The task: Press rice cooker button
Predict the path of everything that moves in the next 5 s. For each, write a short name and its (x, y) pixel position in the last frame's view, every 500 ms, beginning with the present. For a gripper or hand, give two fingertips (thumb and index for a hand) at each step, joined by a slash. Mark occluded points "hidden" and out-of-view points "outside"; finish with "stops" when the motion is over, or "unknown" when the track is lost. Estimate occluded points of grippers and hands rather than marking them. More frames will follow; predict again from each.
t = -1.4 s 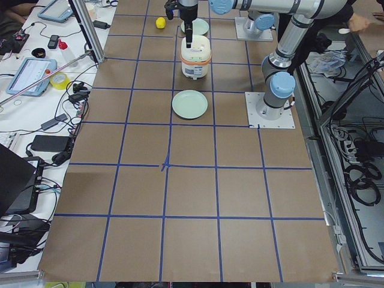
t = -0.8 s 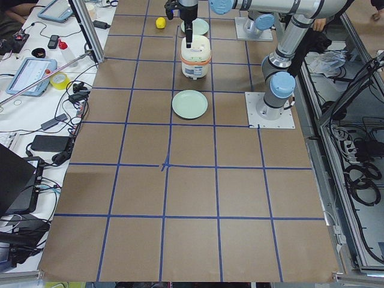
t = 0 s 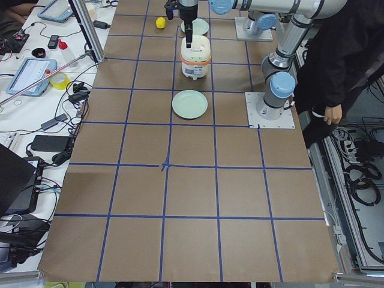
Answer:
right gripper: (190, 19)/(190, 18) (191, 22)/(191, 21) (193, 29)/(193, 28) (195, 34)/(195, 33) (195, 36)/(195, 35) (195, 37)/(195, 36) (195, 37)/(195, 37) (194, 32)/(194, 31) (193, 27)/(193, 26) (192, 24)/(192, 22) (190, 21)/(190, 20)
human hand on the left: (29, 7)/(32, 11) (29, 7)/(32, 11) (29, 7)/(32, 11) (27, 7)/(30, 12) (23, 6)/(24, 11) (18, 4)/(16, 8) (14, 3)/(9, 7) (14, 6)/(11, 12) (13, 10)/(13, 17) (14, 11)/(14, 19) (17, 11)/(15, 20)
human hand on the right: (325, 120)/(329, 124) (346, 178)/(351, 184) outside outside outside outside outside outside outside outside outside

